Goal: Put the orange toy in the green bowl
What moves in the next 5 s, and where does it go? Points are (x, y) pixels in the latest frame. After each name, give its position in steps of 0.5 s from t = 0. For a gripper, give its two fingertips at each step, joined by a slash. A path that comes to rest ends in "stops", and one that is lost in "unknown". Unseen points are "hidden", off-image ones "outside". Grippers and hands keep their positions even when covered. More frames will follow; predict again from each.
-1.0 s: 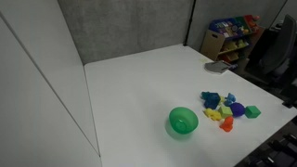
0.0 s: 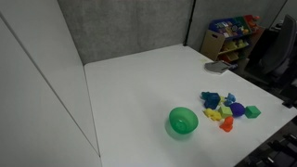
gripper: (285, 85)/(288, 97) (284, 81)/(279, 92) (278, 78)/(266, 86) (264, 90)/(250, 98) (256, 105)/(242, 111) (247, 113)/(232, 115) (239, 117)/(223, 117) (233, 124)/(221, 124) (223, 118)/(220, 118) (217, 111)/(214, 111) (235, 115)/(221, 116)

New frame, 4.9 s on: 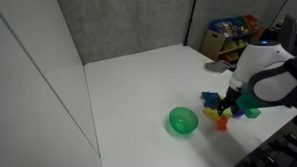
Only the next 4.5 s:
orange toy: (222, 123) (222, 123) (222, 123) (222, 123) (213, 113) (204, 104) (195, 107) (186, 111) (179, 115) (179, 118)
yellow animal toy: (211, 114) (211, 114) (211, 114) (211, 114) (208, 113) (205, 113) stops
gripper: (233, 114)/(220, 115) (238, 116)/(222, 118) (236, 118)/(219, 119) (230, 122)/(221, 123) (223, 114)/(218, 115) (211, 102)/(207, 102) (202, 104)/(192, 106) (214, 91)/(194, 93) (247, 80)/(223, 82) outside/(283, 75)

